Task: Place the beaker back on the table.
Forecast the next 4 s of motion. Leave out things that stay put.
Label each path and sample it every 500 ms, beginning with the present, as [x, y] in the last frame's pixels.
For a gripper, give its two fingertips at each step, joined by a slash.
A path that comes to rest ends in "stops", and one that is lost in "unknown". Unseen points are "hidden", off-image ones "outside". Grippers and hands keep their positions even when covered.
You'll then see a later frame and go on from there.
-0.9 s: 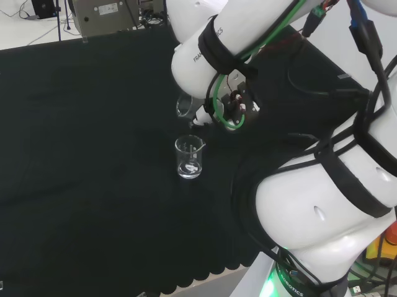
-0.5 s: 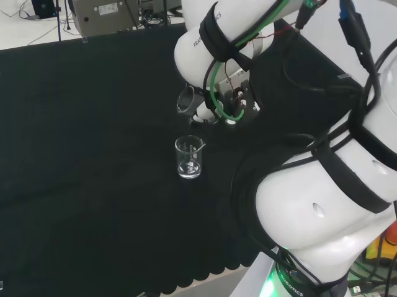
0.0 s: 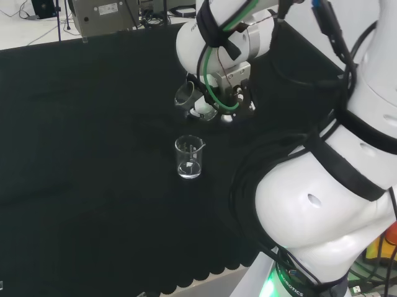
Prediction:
clear glass beaker: [195, 102] [189, 95] [185, 90] [183, 90] [179, 94] stops
robot gripper: [187, 115]/[196, 85] [180, 107]/[188, 76] [177, 100]/[185, 70] [174, 99]/[184, 72] [170, 102]/[179, 75] [169, 104]/[178, 78] [170, 103]/[178, 76] [174, 102]/[178, 73] [177, 92]/[180, 60]

